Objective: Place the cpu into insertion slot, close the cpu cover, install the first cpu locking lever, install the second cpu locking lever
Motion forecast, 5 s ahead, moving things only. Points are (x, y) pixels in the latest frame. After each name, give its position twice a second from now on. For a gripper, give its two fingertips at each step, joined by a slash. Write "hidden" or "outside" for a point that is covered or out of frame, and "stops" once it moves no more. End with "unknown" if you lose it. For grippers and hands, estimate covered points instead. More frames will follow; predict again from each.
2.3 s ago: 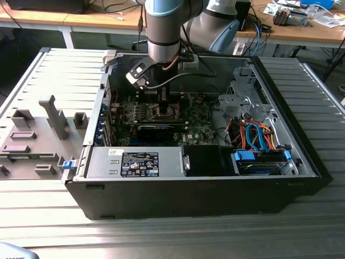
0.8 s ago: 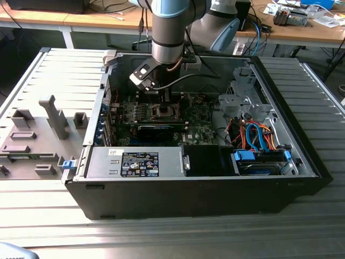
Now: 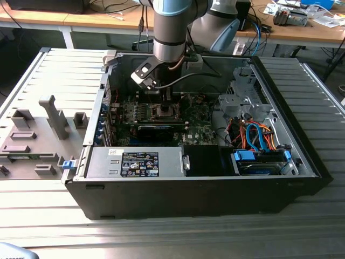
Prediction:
gripper: (165, 109)/(165, 109) (167, 105)/(167, 105) (169, 100)/(169, 100) (169, 95)/(169, 95) (169, 93)/(169, 93) (169, 93)/(169, 93) (169, 93)/(169, 92) (171, 93)/(171, 92) (174, 93)/(174, 93) (179, 93)/(179, 93) (193, 93)/(193, 93)

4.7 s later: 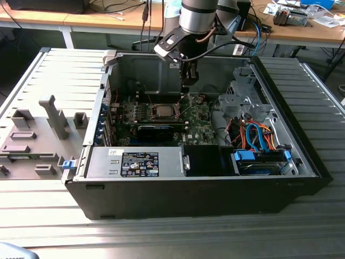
gripper: (184, 93)/(184, 93) (194, 93)/(194, 93) (196, 93)/(196, 93) (198, 93)/(198, 93) (200, 93)/(200, 93) (202, 93)/(202, 93) (203, 93)/(203, 93) stops

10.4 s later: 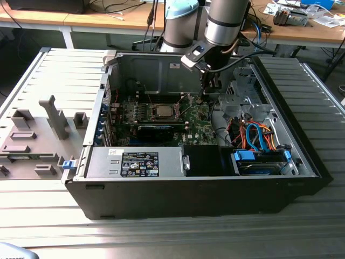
gripper: (204, 99)/(204, 99) (203, 100)/(203, 100) (201, 100)/(201, 100) (201, 101)/(201, 101) (201, 102)/(201, 102) (201, 102)/(200, 102) (200, 102)/(200, 102) (199, 102)/(199, 102) stops

